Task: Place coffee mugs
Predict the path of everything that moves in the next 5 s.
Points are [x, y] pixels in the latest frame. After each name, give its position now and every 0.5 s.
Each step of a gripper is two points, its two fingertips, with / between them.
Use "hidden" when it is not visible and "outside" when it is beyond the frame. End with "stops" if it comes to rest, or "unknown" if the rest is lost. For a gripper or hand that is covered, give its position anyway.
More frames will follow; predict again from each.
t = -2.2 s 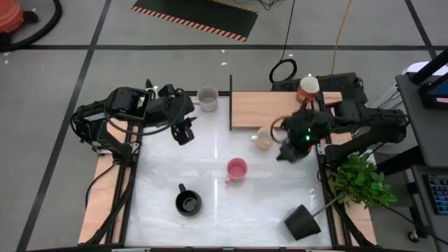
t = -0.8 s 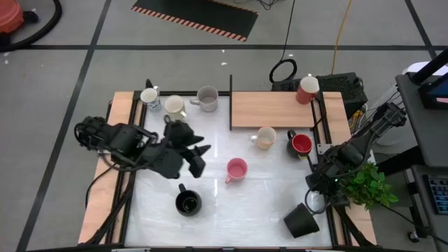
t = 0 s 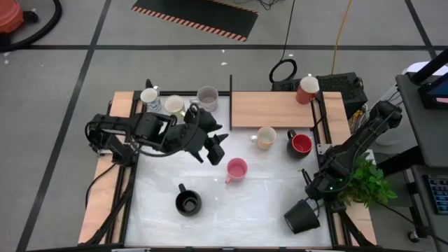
potted plant in black pot: [344, 195] [353, 197] [367, 204] [377, 208] [374, 213] [371, 218] [365, 220] [351, 220] [341, 223] stops
robot's left gripper: [223, 126]/[229, 134] [240, 135]/[246, 144] [271, 182]/[274, 191] [273, 198]/[274, 208] [262, 195]/[264, 205] [236, 167]/[236, 177] [203, 118]/[205, 129] [198, 115]/[199, 125] [197, 115]/[198, 126] [197, 114]/[198, 125] [190, 112]/[192, 122]
robot's right gripper: [331, 204]/[329, 201] [337, 204]/[337, 204] [351, 218]/[351, 217] [360, 226]/[360, 225] [350, 228]/[350, 227] [351, 234]/[351, 233] [342, 237]/[343, 235] [331, 240]/[335, 232] [302, 232]/[307, 226] [267, 208]/[273, 204] [277, 226]/[277, 226]

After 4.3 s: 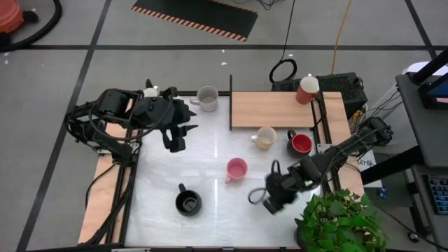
potted plant in black pot: [341, 223] [342, 223] [344, 223] [351, 221] [356, 221] stops
robot's left gripper: [197, 115]/[198, 126] [194, 111]/[196, 122] [188, 108]/[190, 118] [190, 104]/[193, 114] [192, 103]/[195, 113] [198, 100]/[200, 111] [198, 95]/[201, 105] [204, 102]/[209, 110] [220, 120]/[226, 127] [222, 121]/[226, 129] [220, 129]/[221, 138]
robot's right gripper: [272, 210]/[278, 206] [275, 220]/[277, 218] [291, 239]/[291, 239] [302, 241]/[302, 241] [295, 240]/[295, 240] [257, 196]/[257, 196] [250, 146]/[250, 146] [254, 138]/[254, 138] [285, 148]/[285, 148] [292, 147]/[299, 142] [262, 137]/[270, 132]

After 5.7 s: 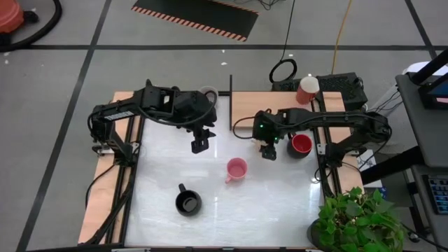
cream and yellow mug: [265, 138] [265, 138] [268, 139] [270, 129] hidden hidden hidden [307, 112] [308, 113] [309, 115] [310, 116]
robot's left gripper: [214, 127]/[215, 136] [213, 121]/[215, 129] [212, 114]/[214, 123] [212, 114]/[214, 123] [213, 114]/[214, 123] [213, 115]/[214, 124] [216, 114]/[218, 123] [216, 113]/[218, 122] [215, 109]/[217, 117] [214, 104]/[216, 112] [214, 93]/[217, 102]
robot's right gripper: [259, 151]/[259, 141] [261, 150]/[261, 139] [268, 151]/[269, 145] [267, 139]/[267, 138] [279, 123]/[279, 122] [293, 118]/[294, 118] [297, 116]/[297, 115] [304, 122]/[304, 122] [305, 123]/[305, 123] [305, 122]/[306, 121] [304, 122]/[308, 118]

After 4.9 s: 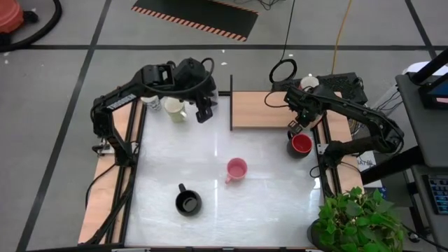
robot's left gripper: [214, 95]/[217, 104] [212, 90]/[215, 98] [213, 89]/[217, 97] [214, 93]/[218, 101] [207, 91]/[211, 98] [205, 83]/[210, 89] [203, 98]/[207, 104] [205, 98]/[211, 110] [212, 98]/[214, 103] [209, 96]/[215, 106] [208, 101]/[211, 107]
robot's right gripper: [304, 122]/[307, 119] [305, 120]/[309, 116] [304, 115]/[307, 111] [298, 112]/[301, 108] [276, 109]/[279, 106] [255, 107]/[258, 105] [253, 104]/[256, 103] [250, 103]/[253, 101] [248, 109]/[250, 107] [247, 113]/[249, 112] [253, 117]/[254, 114]

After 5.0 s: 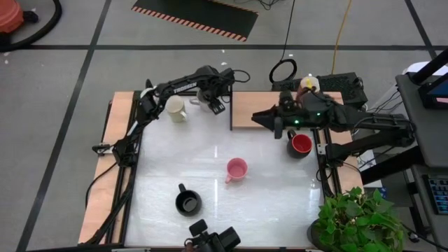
light gray mug: [206, 99] [204, 84] [224, 74] [245, 76] [245, 85] [241, 85] [241, 87] [243, 92] [246, 99] [254, 108] [259, 110]
robot's left gripper: [208, 101]/[211, 107] [205, 92]/[205, 93] [212, 70]/[212, 72] [238, 88]/[238, 89] [243, 98]/[242, 99] [241, 96]/[241, 98] [240, 99]/[240, 101] [242, 102]/[241, 104] [243, 107]/[242, 108] [250, 112]/[249, 118] [252, 97]/[256, 115]
robot's right gripper: [253, 117]/[254, 114] [270, 107]/[271, 104] [271, 105]/[272, 101] [283, 72]/[285, 71] [254, 93]/[257, 88] [253, 80]/[260, 73] [248, 86]/[255, 77] [247, 93]/[252, 87] [253, 97]/[255, 95] [256, 97]/[256, 97] [264, 90]/[264, 90]

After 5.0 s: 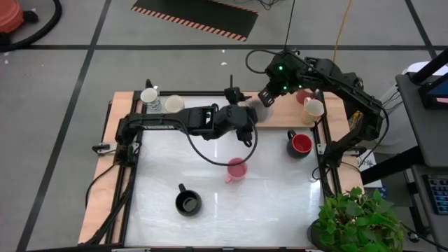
light gray mug: [259, 111] [252, 114] [250, 111] [249, 111] [249, 114] [249, 114] [249, 114] [249, 115] [251, 126] [251, 152] [255, 180]
robot's left gripper: [251, 96]/[256, 114] [236, 89]/[244, 107] [217, 76]/[227, 92] [217, 76]/[227, 92] [216, 78]/[226, 94] [213, 86]/[223, 101] [213, 87]/[224, 102] [212, 85]/[223, 99] [214, 92]/[226, 106] [214, 86]/[225, 100] [214, 88]/[225, 103]
robot's right gripper: [265, 89]/[265, 89] [265, 92]/[265, 92] [260, 91]/[260, 91] [260, 91]/[260, 91] [261, 104]/[261, 104] [251, 105]/[254, 104] [245, 107]/[255, 106] [241, 104]/[253, 101] [245, 112]/[256, 110] [254, 111]/[265, 110] [253, 134]/[263, 132]

